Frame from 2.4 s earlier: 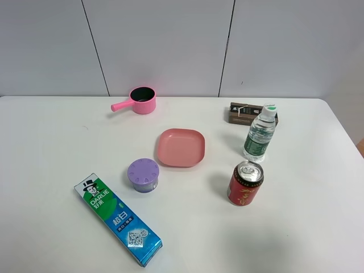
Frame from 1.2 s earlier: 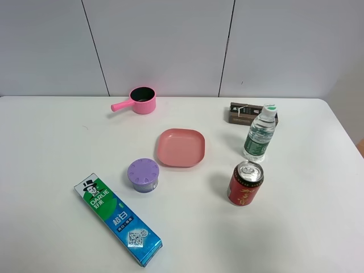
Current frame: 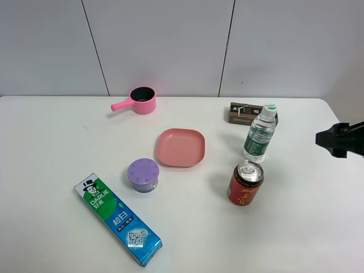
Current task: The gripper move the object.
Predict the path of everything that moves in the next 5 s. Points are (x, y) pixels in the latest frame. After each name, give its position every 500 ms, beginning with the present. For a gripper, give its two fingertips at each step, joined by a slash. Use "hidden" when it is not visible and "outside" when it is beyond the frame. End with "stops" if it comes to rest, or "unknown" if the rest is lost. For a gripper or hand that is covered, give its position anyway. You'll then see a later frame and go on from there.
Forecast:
black robot gripper: (316, 141)/(316, 135) (307, 147)/(306, 142) (301, 148)/(300, 144) (292, 160)/(291, 157) (283, 156)/(282, 153) (281, 148)/(280, 145) (281, 143)/(280, 139) (281, 139)/(280, 136) (277, 144)/(276, 140) (267, 154)/(266, 151) (263, 142)/(263, 139)

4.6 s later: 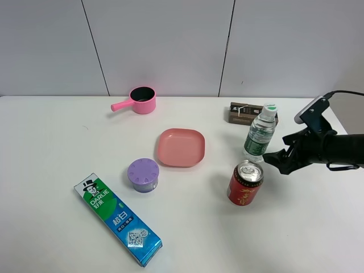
clear water bottle with green label: (260, 134) (260, 134) (258, 133) (257, 133) (261, 119) (269, 97) (276, 76) (221, 90) (189, 44) (137, 49) (103, 64)
black robot gripper: (264, 158)/(263, 155) (263, 137)/(263, 134) (256, 136)/(259, 129) (248, 136)/(256, 125) (249, 122)/(258, 109) (255, 100)/(265, 88) (261, 78)/(272, 67) (203, 98)/(217, 84) (168, 49)/(188, 38) (117, 54)/(138, 40) (85, 70)/(106, 55)

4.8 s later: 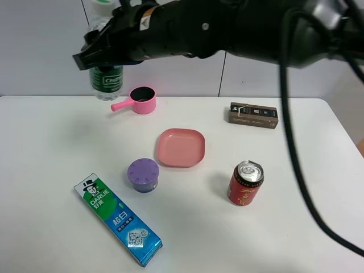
clear water bottle with green label: (106, 51) (99, 84) (94, 116) (108, 130) (109, 133) stops
black robot gripper: (86, 56)/(108, 41) (83, 89)/(102, 76) (80, 121)/(97, 109) (96, 135)/(113, 123) (98, 138)/(115, 126) (91, 132)/(112, 117) (109, 82)/(127, 70) (128, 30)/(142, 22) outside outside outside

